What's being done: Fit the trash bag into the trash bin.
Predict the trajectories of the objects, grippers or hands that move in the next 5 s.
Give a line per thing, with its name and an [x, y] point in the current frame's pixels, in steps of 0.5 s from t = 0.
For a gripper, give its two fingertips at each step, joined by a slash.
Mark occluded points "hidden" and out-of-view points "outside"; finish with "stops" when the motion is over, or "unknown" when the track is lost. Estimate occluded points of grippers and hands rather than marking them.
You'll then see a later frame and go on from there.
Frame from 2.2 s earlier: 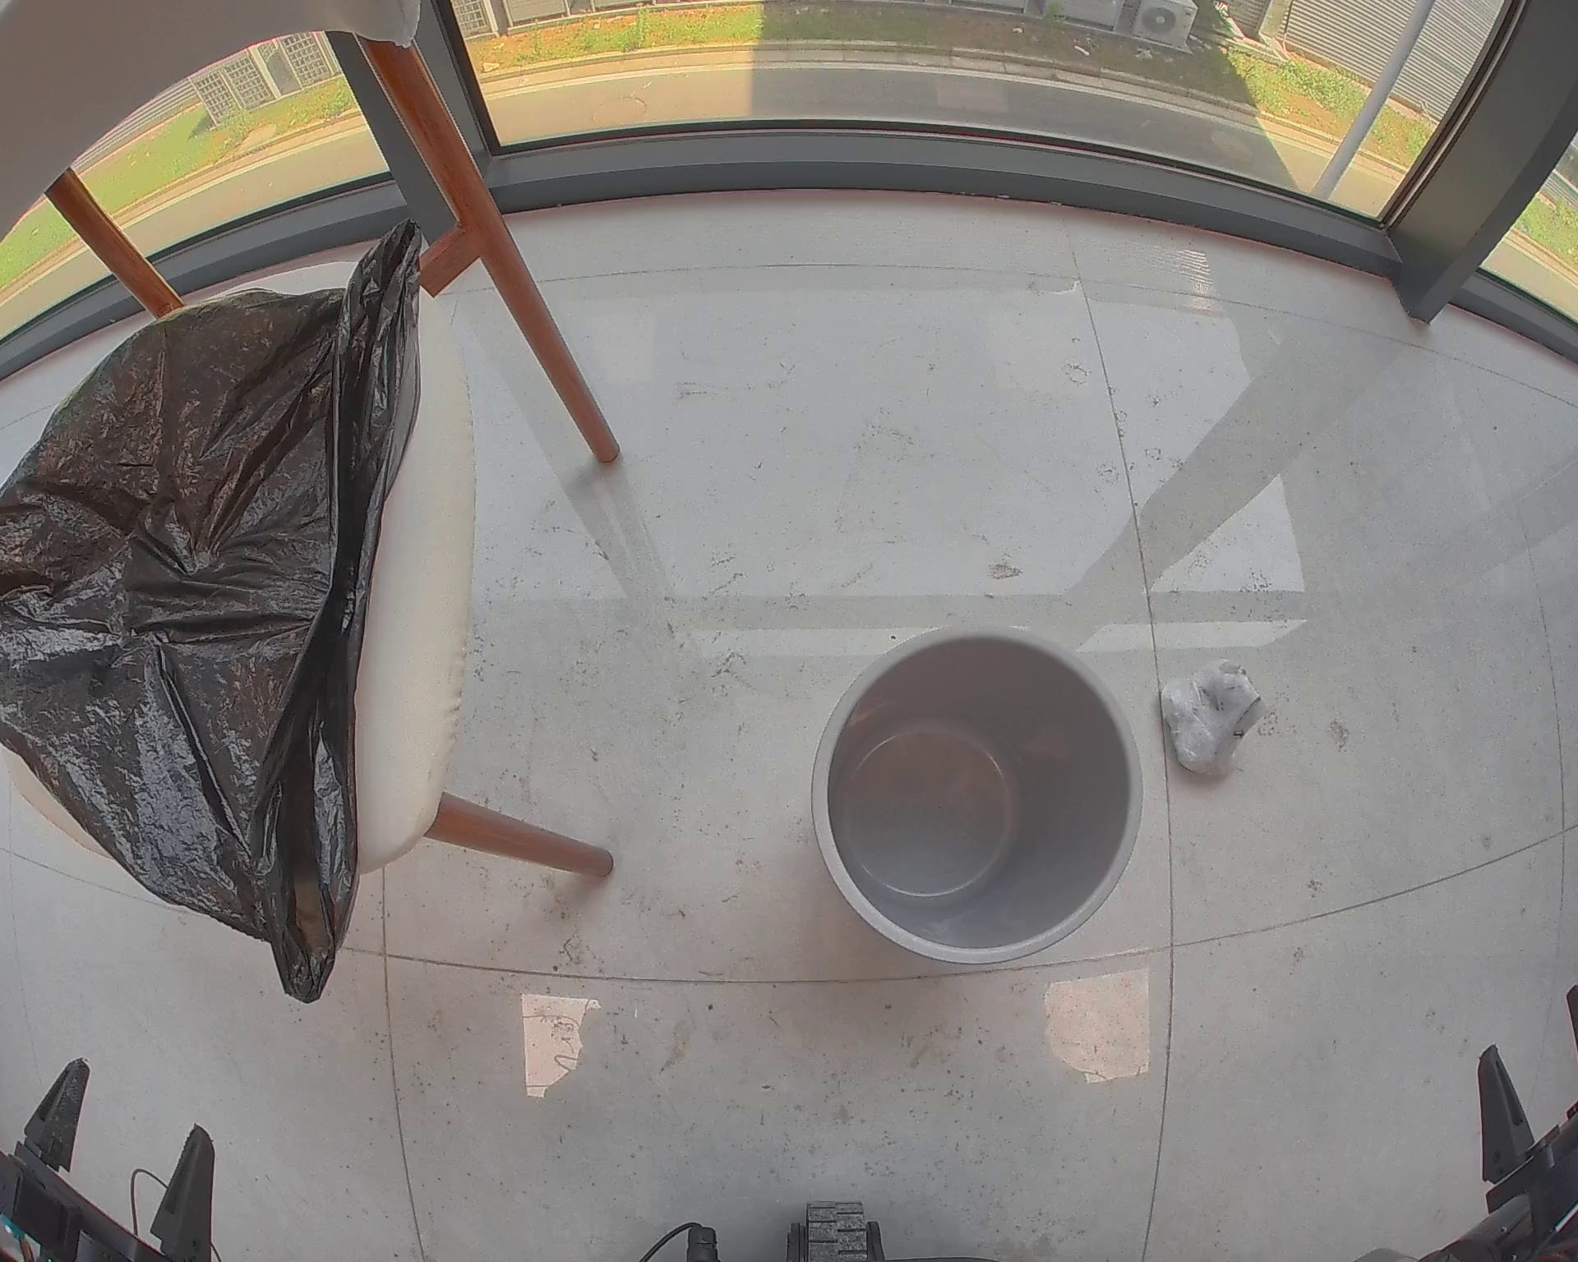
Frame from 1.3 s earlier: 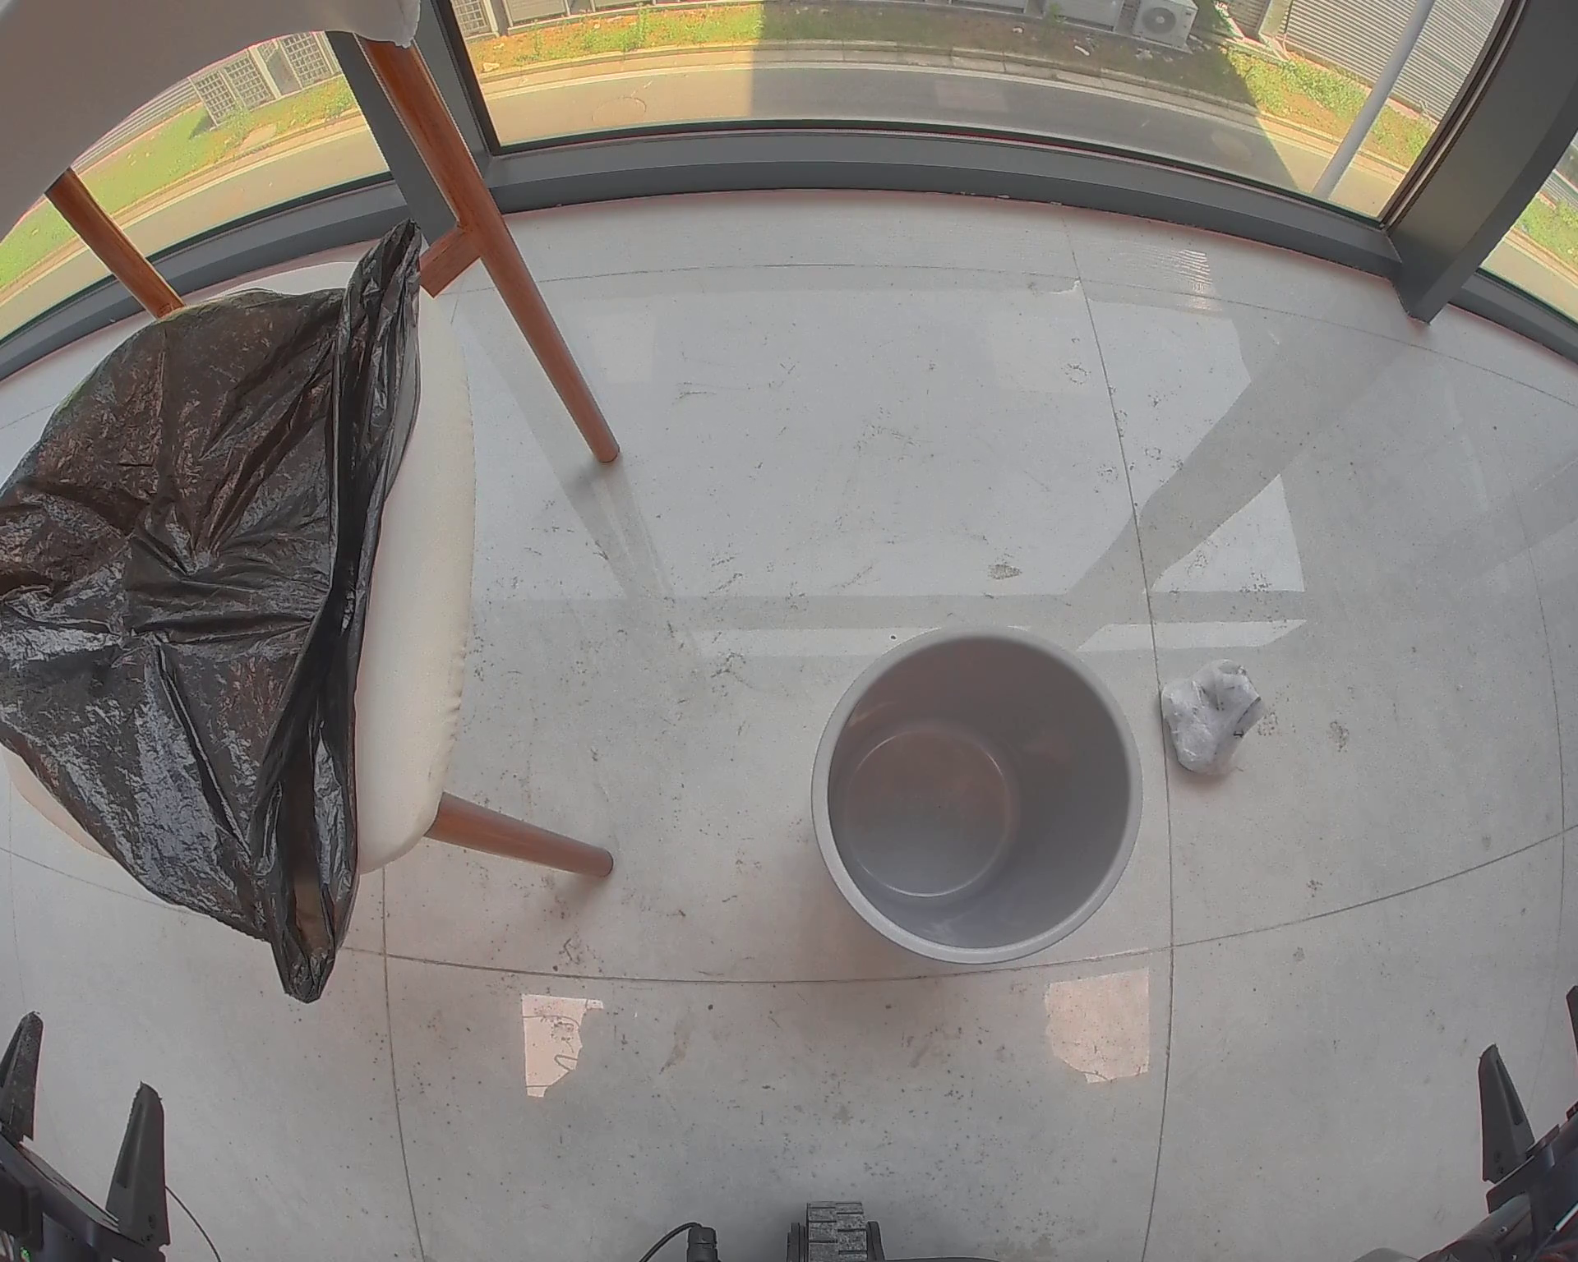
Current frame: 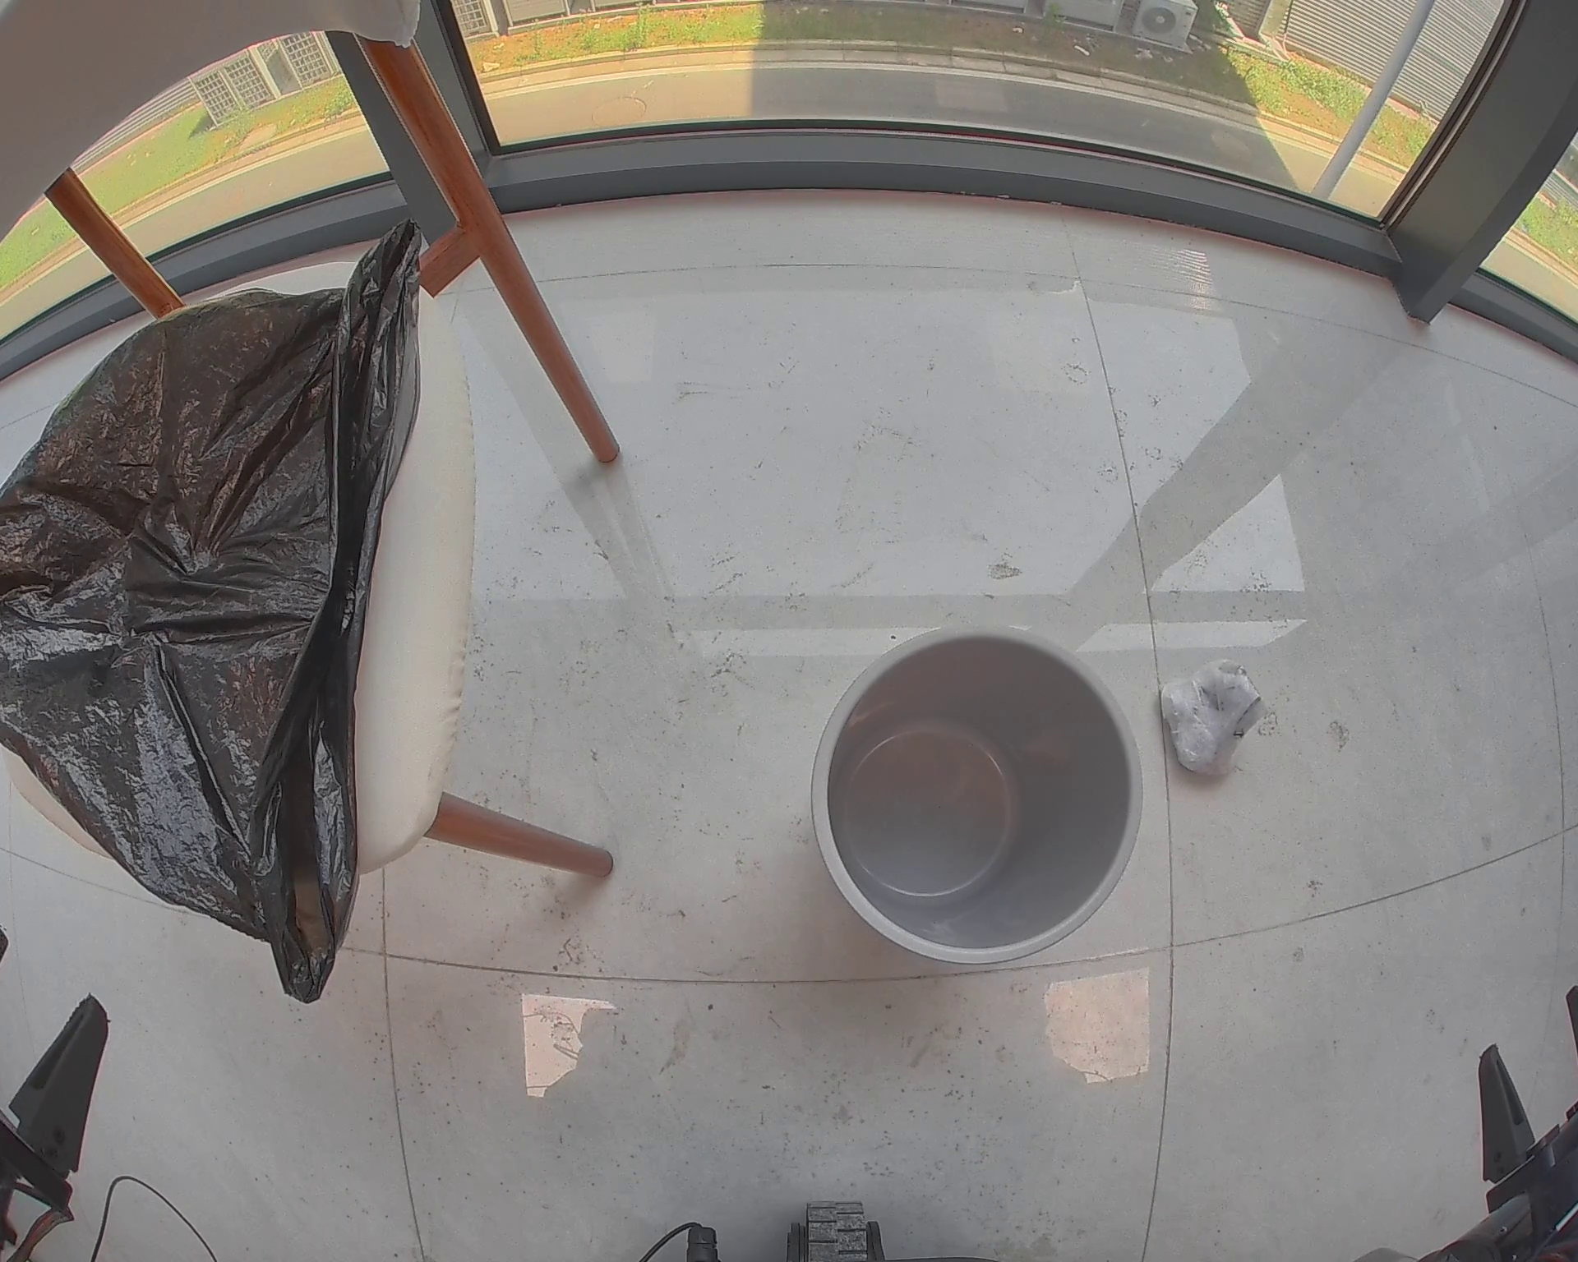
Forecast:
black trash bag: [217, 599] [217, 599] [217, 599] [213, 601] [181, 607] [171, 613] [171, 617] [171, 623] [192, 616] [254, 585] [319, 530]
robot's left gripper: outside/[91, 1000] [38, 875]/[130, 921] [83, 670]/[180, 696] [161, 546]/[269, 557] [183, 533]/[296, 544] [185, 547]/[310, 559] [239, 531]/[370, 541] [307, 554]/[313, 554] [311, 553]/[316, 549] [376, 386]/[377, 376] [454, 108]/[452, 86]

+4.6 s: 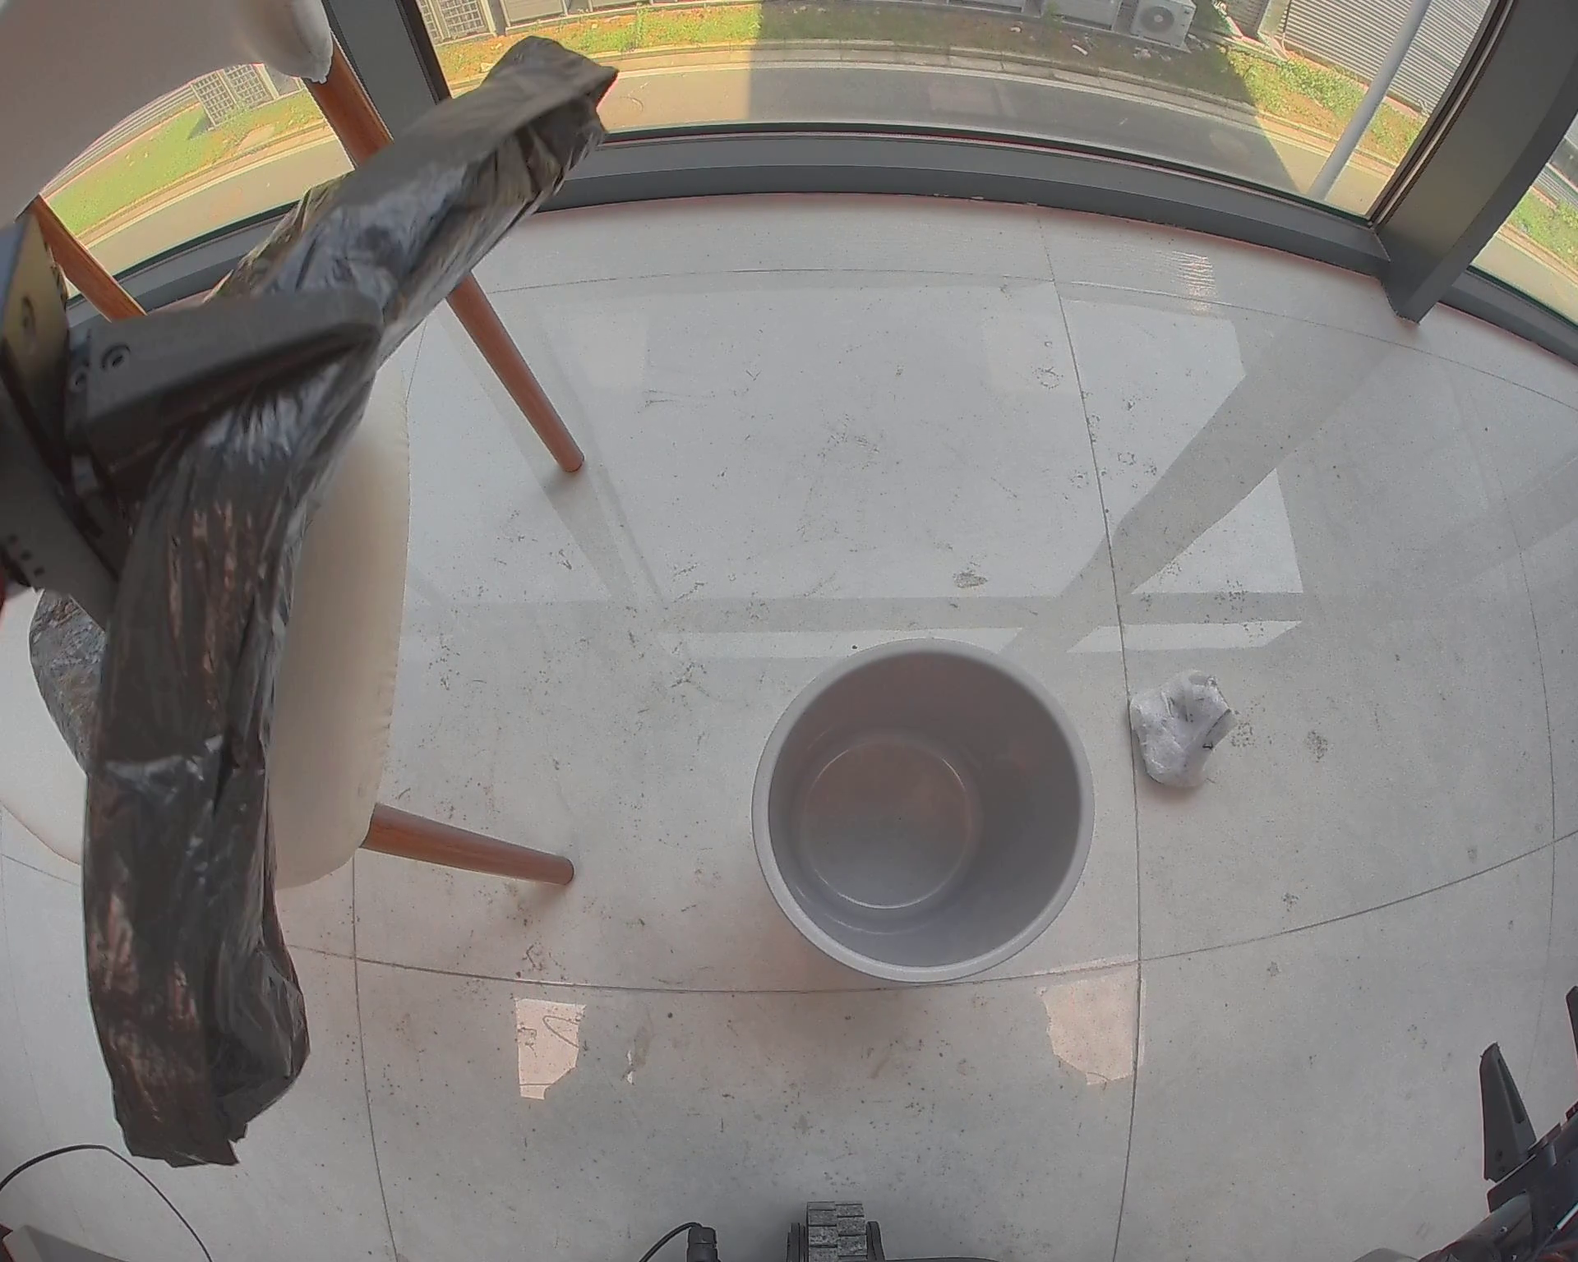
black trash bag: [266, 579] [332, 518] [658, 620] [872, 762] [943, 863] [913, 805] [911, 804] [916, 823] [917, 842] [909, 853] [882, 881]
robot's left gripper: [367, 313]/[367, 300] [496, 80]/[493, 54] [971, 203]/[981, 160] [1077, 786]/[1091, 781] [1063, 858]/[1074, 859] [936, 780]/[943, 783] [915, 834]/[922, 837] [947, 893]/[955, 897] [915, 902]/[922, 908] [889, 919]/[895, 926] [842, 960]/[847, 967]
robot's right gripper: [1490, 1053]/[1569, 1000] [1490, 1053]/[1569, 1000] [1490, 1053]/[1569, 1000] [1491, 1053]/[1570, 1000] [1491, 1053]/[1570, 1000] [1491, 1053]/[1570, 1000] [1490, 1053]/[1569, 1000] [1490, 1053]/[1569, 1000] [1491, 1052]/[1571, 999] [1533, 982]/[1574, 917] [1393, 852]/[1430, 838]

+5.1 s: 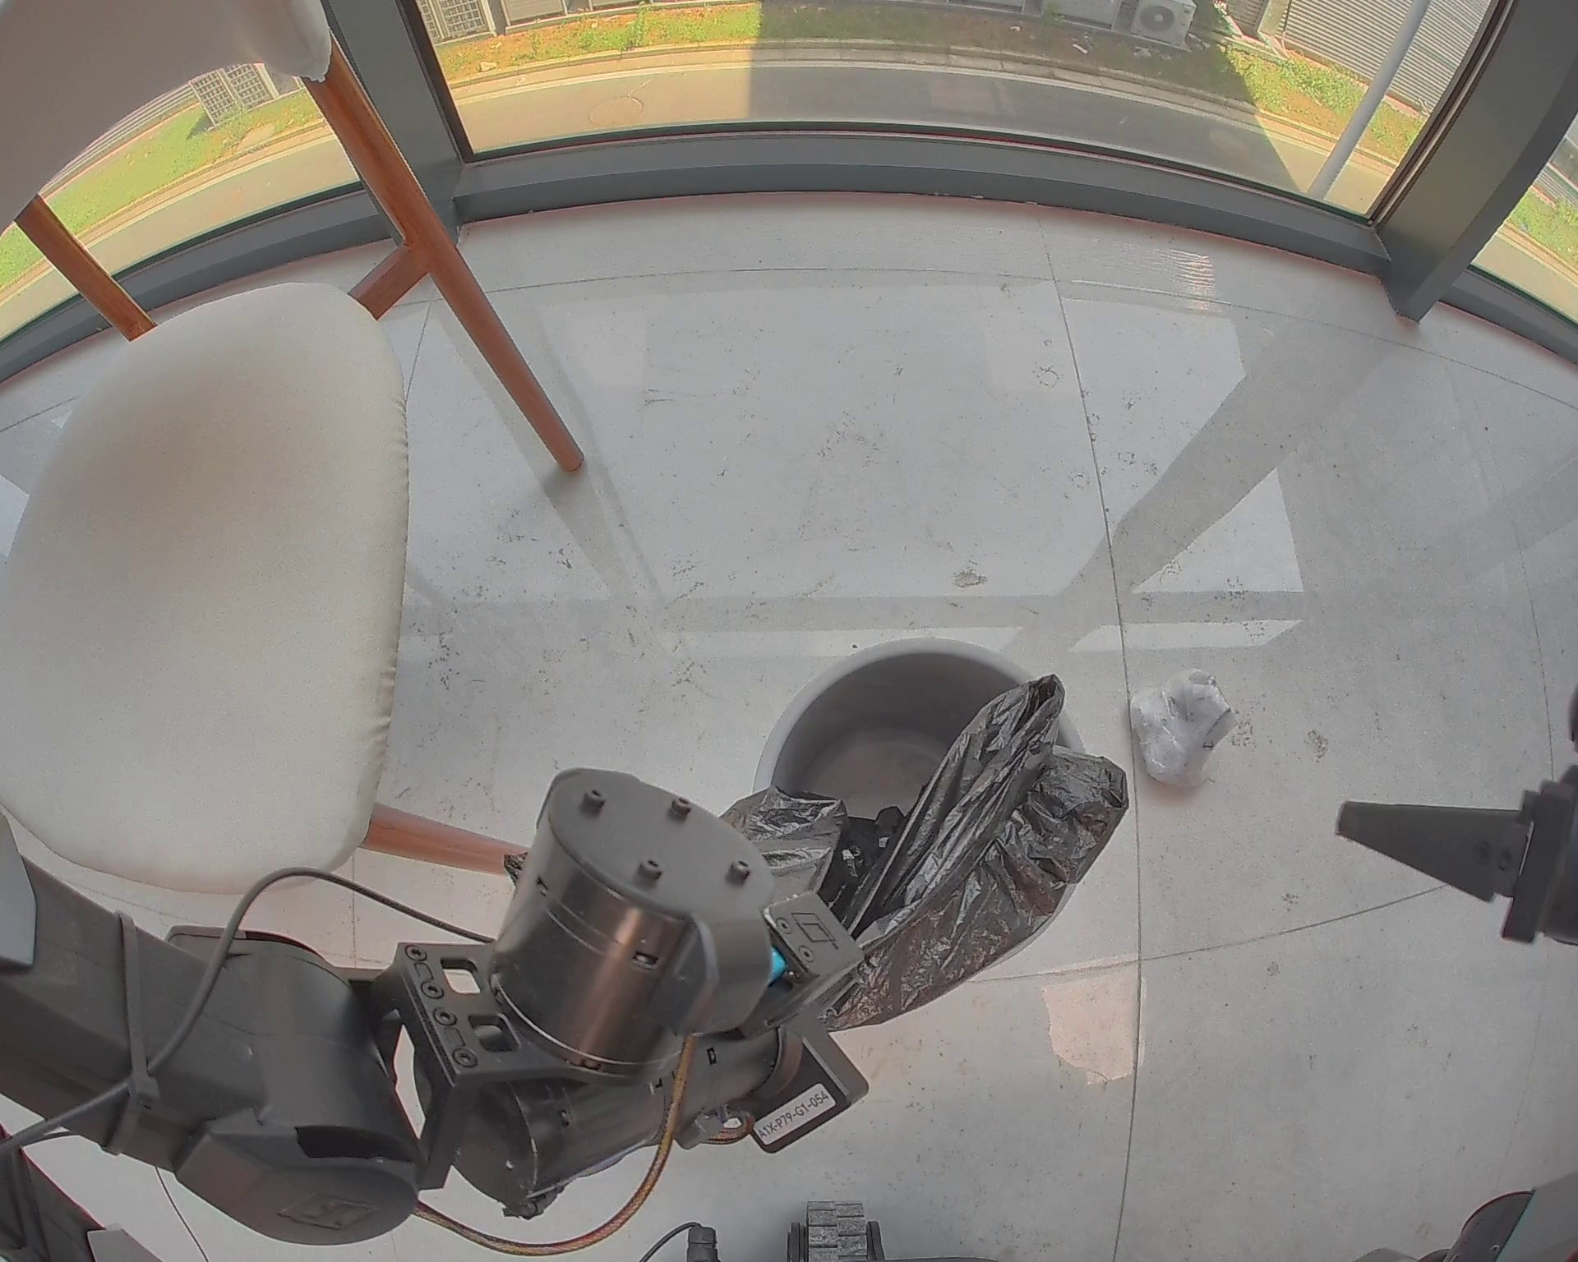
black trash bag: [875, 887] [851, 838] [851, 856] [851, 863] [851, 863] [847, 850] [837, 796] [852, 780] [856, 797] [860, 814] [863, 831]
robot's left gripper: [834, 961]/[840, 968] [841, 886]/[846, 894] [872, 897]/[878, 905] [878, 923]/[883, 931] [871, 913]/[876, 921] [885, 890]/[891, 898] [841, 832]/[846, 840] [844, 761]/[850, 767] [882, 819]/[898, 836] [863, 751]/[988, 875] [818, 704]/[944, 812]
robot's right gripper: [1351, 827]/[1399, 823] [1173, 838]/[1287, 856] [1043, 807]/[1186, 824] [1032, 794]/[1175, 810] [1089, 778]/[1222, 793] [1148, 786]/[1154, 786] [1025, 620]/[1030, 622] [1021, 700]/[1026, 700] [1079, 718]/[1083, 718] [1093, 763]/[1097, 762] [1088, 763]/[1092, 763]

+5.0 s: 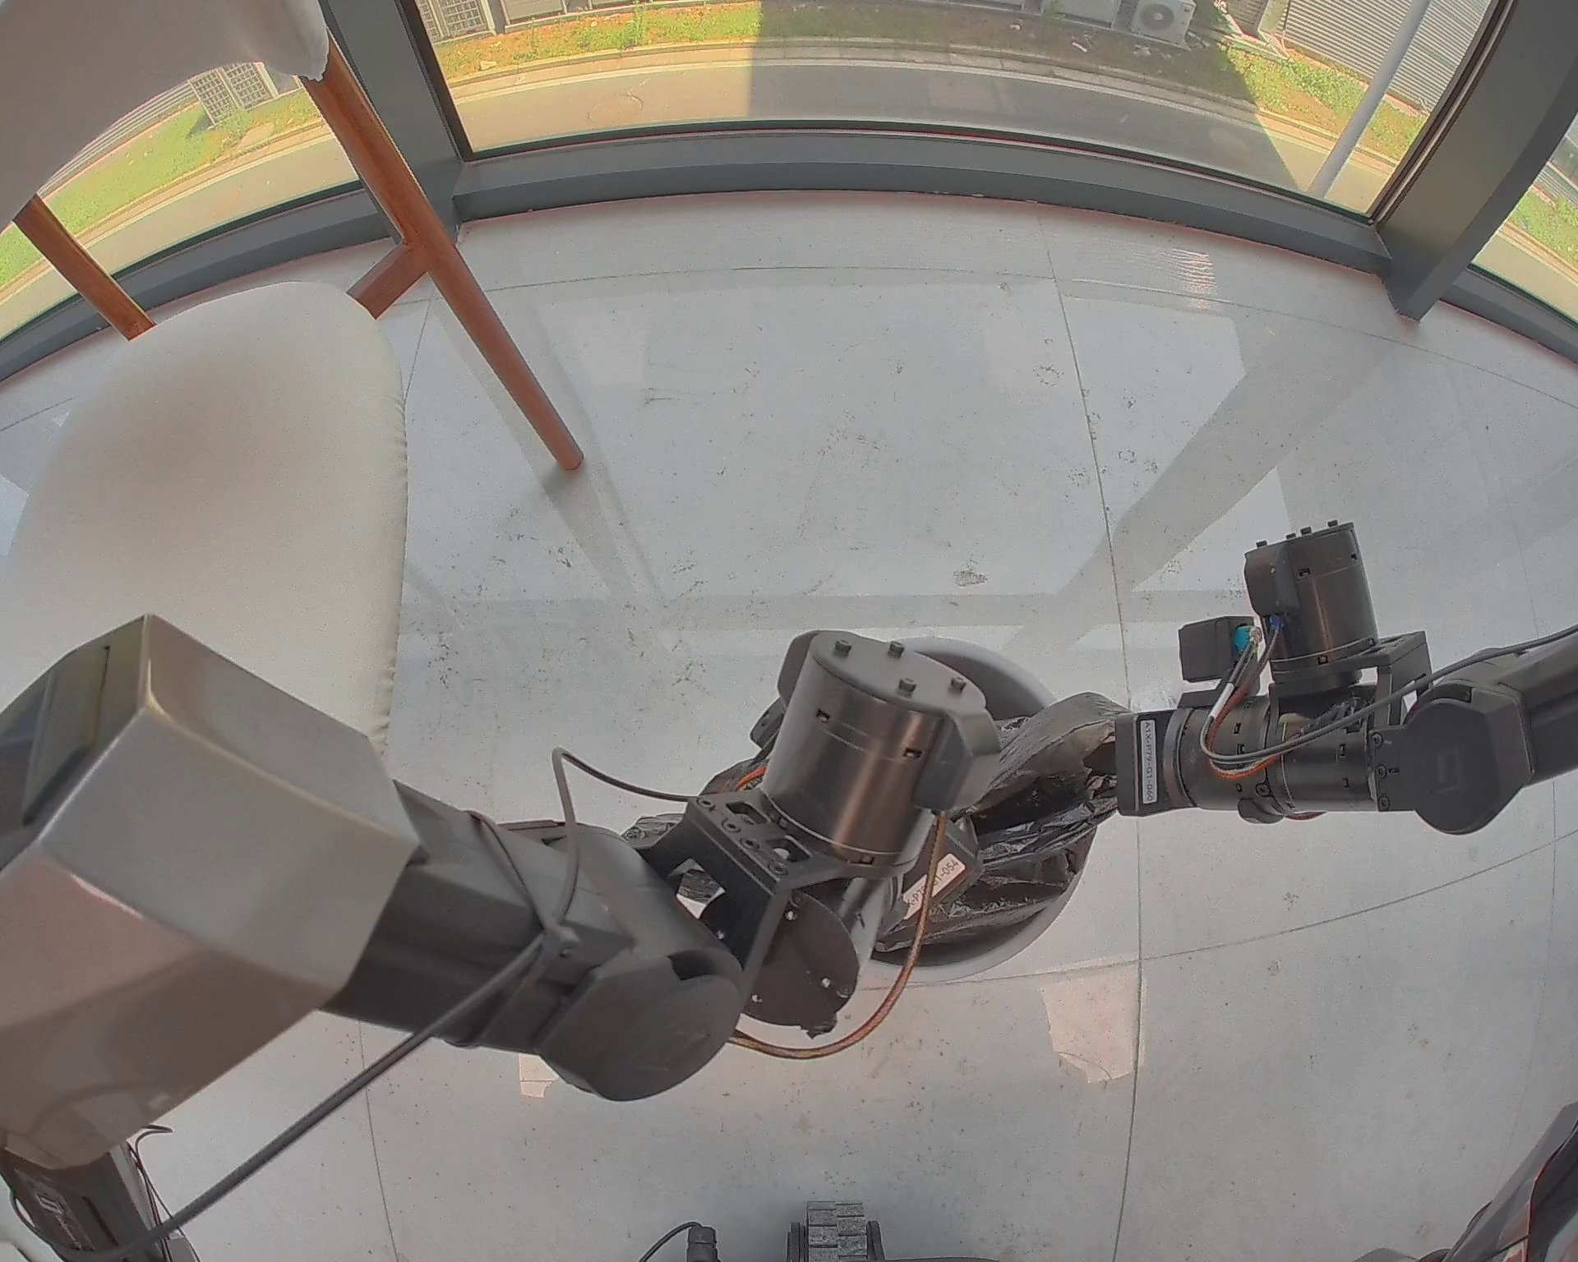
black trash bag: [863, 831] [870, 821] [876, 811] [885, 747] [917, 764] [925, 786] [907, 838] stops
robot's left gripper: [818, 704]/[944, 812] [783, 719]/[900, 819] [835, 756]/[842, 762] [870, 583]/[875, 587] [903, 649]/[908, 653] [893, 724]/[897, 728] [821, 755]/[904, 866] [846, 766]/[926, 882] [862, 754]/[945, 896] [575, 912]/[686, 1097] [468, 866]/[640, 1030]
robot's right gripper: [1088, 763]/[1092, 763] [1092, 757]/[1096, 757] [1098, 756]/[1102, 756] [1098, 719]/[1102, 719] [1162, 703]/[1165, 702] [1108, 709]/[1193, 681] [1121, 720]/[1205, 689] [1133, 754]/[1217, 718] [1148, 779]/[1231, 741] [1158, 803]/[1241, 762] [1172, 824]/[1255, 780]

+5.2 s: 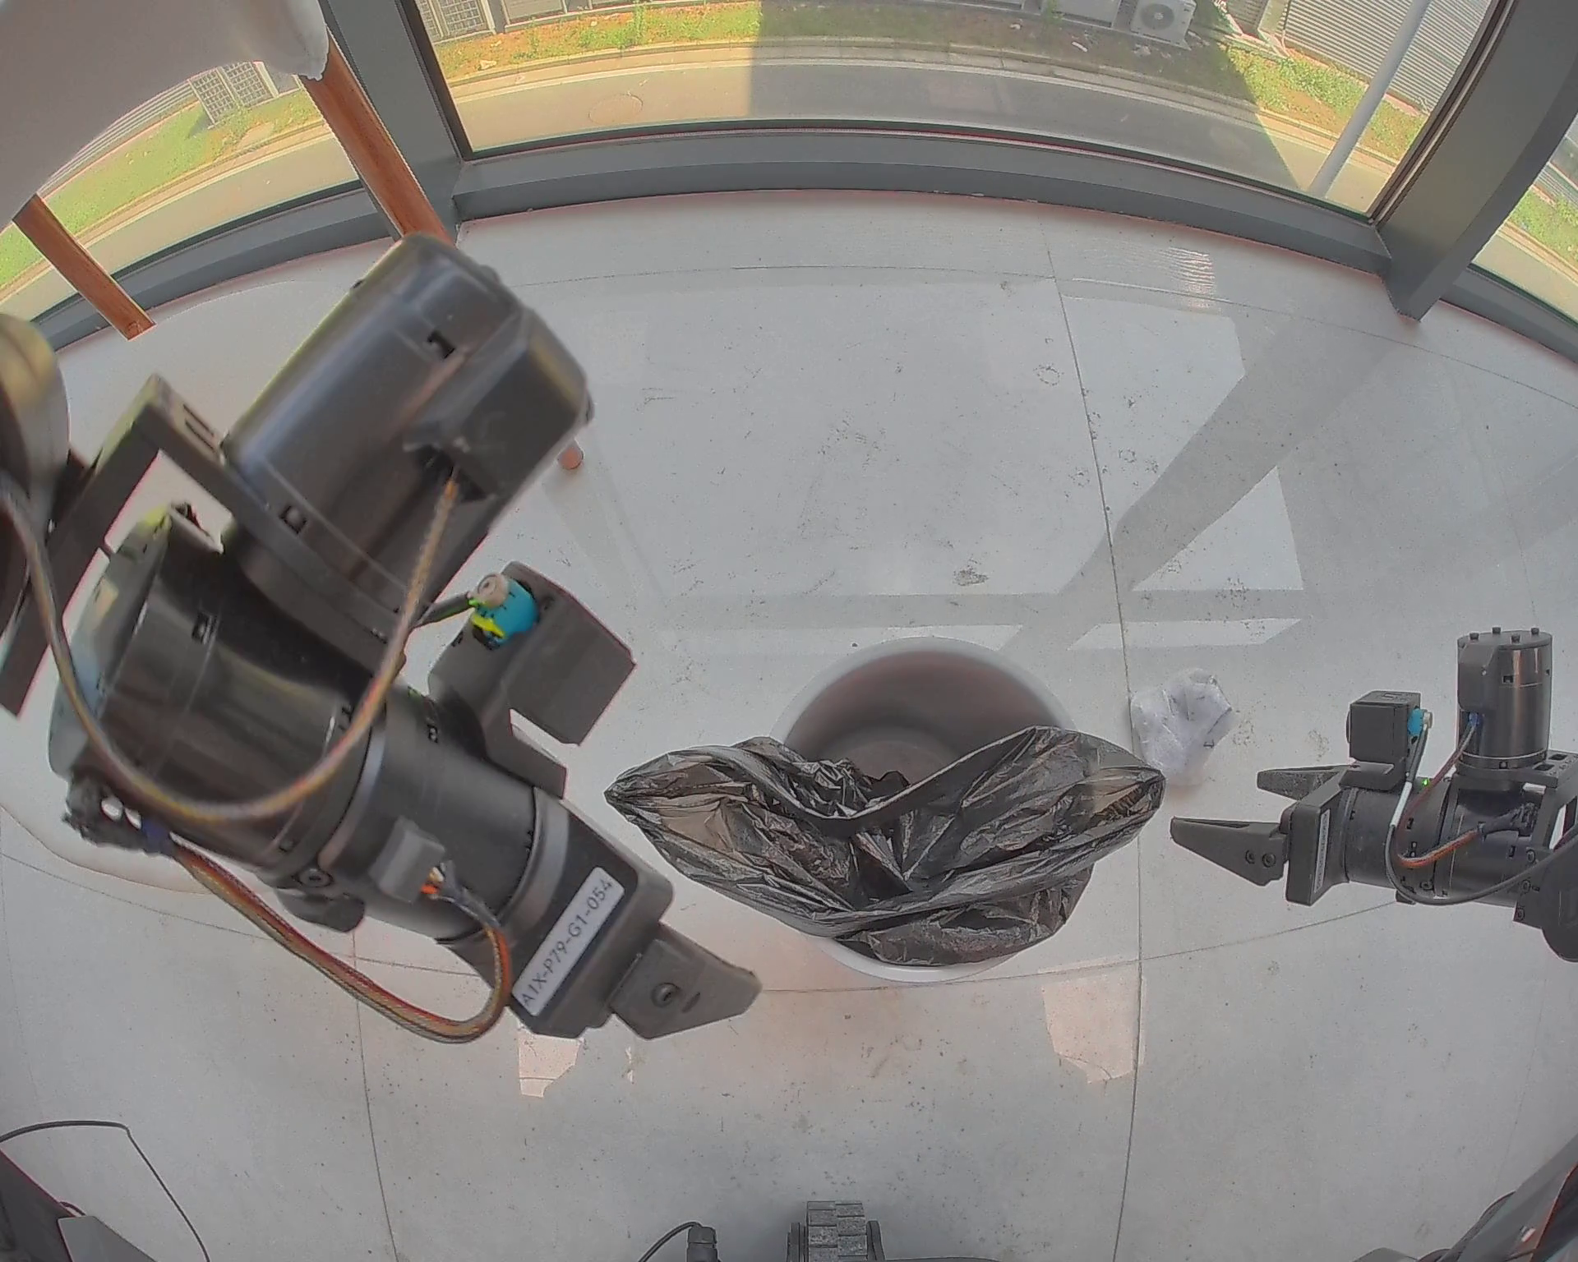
black trash bag: [897, 843] [897, 843] [897, 843] [897, 843] [897, 843] [897, 843] [896, 838] [896, 810] [897, 757] [909, 792] [905, 821]
robot's left gripper: [559, 840]/[733, 985] [725, 708]/[905, 822] [822, 852]/[1008, 902] [857, 764]/[986, 879] [892, 723]/[978, 853] [858, 690]/[919, 816] [847, 707]/[899, 819] [876, 751]/[878, 757] [916, 609]/[919, 614] [935, 734]/[938, 739] [903, 872]/[909, 882]
robot's right gripper: [1176, 834]/[1259, 788] [1199, 849]/[1283, 810] [1230, 887]/[1315, 864] [1240, 894]/[1324, 871] [1257, 907]/[1339, 880] [1262, 915]/[1343, 885] [1266, 912]/[1347, 884] [1266, 923]/[1347, 895] stops

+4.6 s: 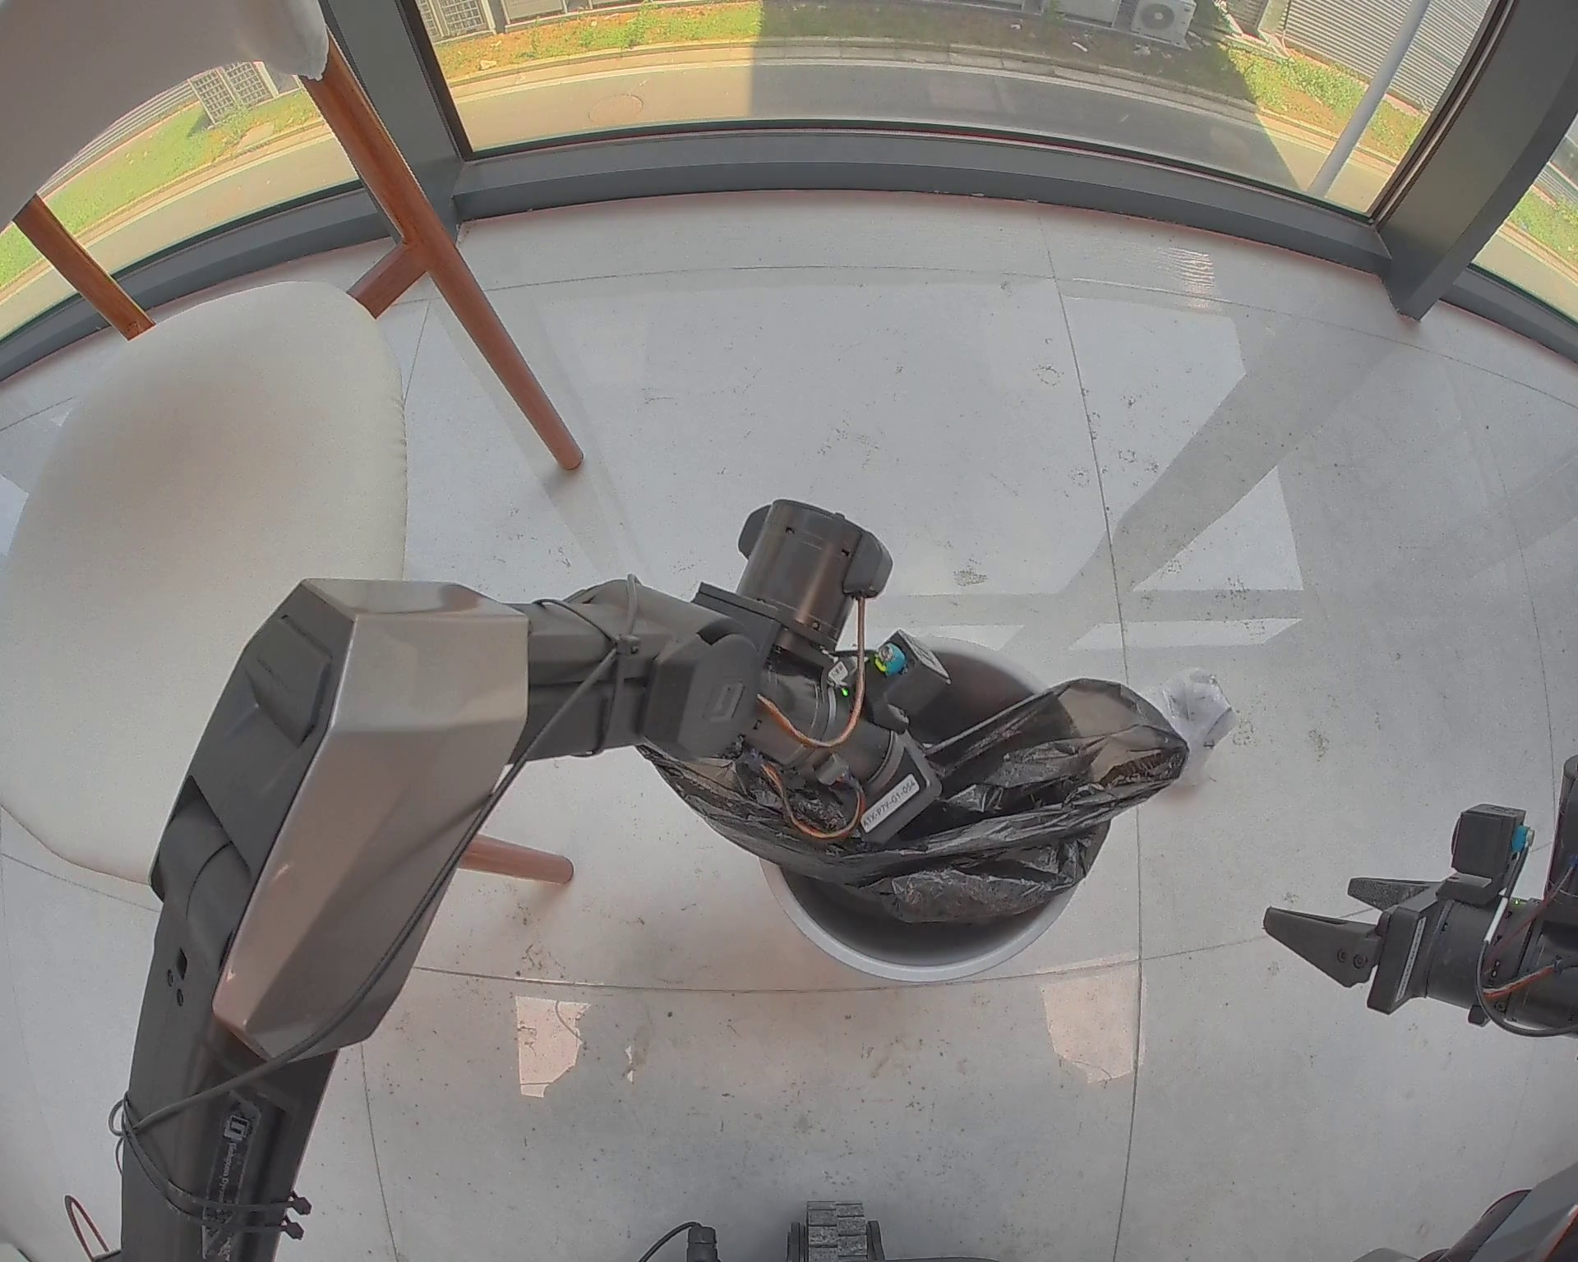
black trash bag: [912, 804] [903, 826] [894, 848] [892, 852] [891, 850] [890, 848] [890, 848] [890, 848] [890, 858] [890, 916] [890, 952]
robot's left gripper: [928, 765]/[932, 769] [889, 875]/[910, 912] [862, 866]/[927, 966] [887, 742]/[968, 852] [701, 921]/[811, 1070] [425, 963]/[559, 1227] [506, 1013]/[640, 1212] [481, 965]/[621, 1113] [460, 958]/[598, 1100] [462, 946]/[601, 1089] [468, 956]/[607, 1101]
robot's right gripper: [1270, 924]/[1351, 894] [1272, 927]/[1352, 896] [1273, 942]/[1354, 909] [1277, 947]/[1357, 914] [1280, 974]/[1360, 937] [1286, 1001]/[1365, 961] [1287, 1025]/[1367, 982] [1288, 1041]/[1367, 996] [1288, 1043]/[1367, 998] [1288, 1048]/[1367, 1004] [1282, 1065]/[1361, 1018]

